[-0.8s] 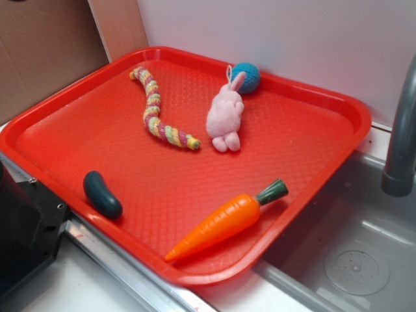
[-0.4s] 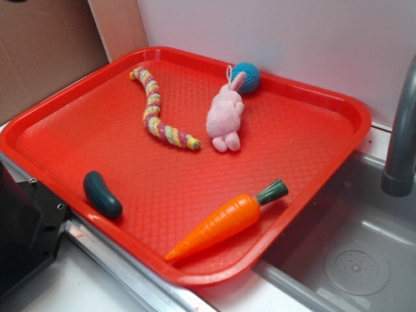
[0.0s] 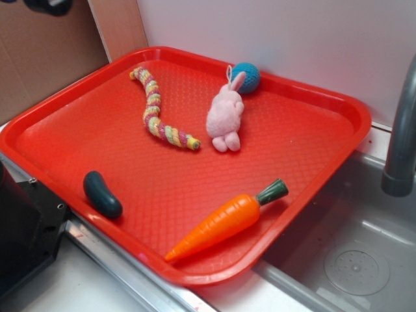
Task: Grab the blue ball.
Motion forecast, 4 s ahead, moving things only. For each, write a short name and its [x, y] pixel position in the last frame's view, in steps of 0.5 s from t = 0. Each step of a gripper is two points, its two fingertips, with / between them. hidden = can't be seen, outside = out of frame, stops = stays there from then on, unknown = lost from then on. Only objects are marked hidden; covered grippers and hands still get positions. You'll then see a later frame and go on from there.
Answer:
blue crocheted ball: [245, 78] [245, 78] [245, 78] [245, 78] [245, 78] [246, 81] [222, 52] [176, 22] [107, 25]
robot's right gripper: outside/[56, 8] [100, 25]/[142, 27] [170, 40]/[211, 38] [210, 57]/[250, 59] [223, 79]/[260, 84] [232, 87]/[256, 91] [219, 64]/[239, 66] [169, 25]/[190, 26] [101, 28]/[123, 31]

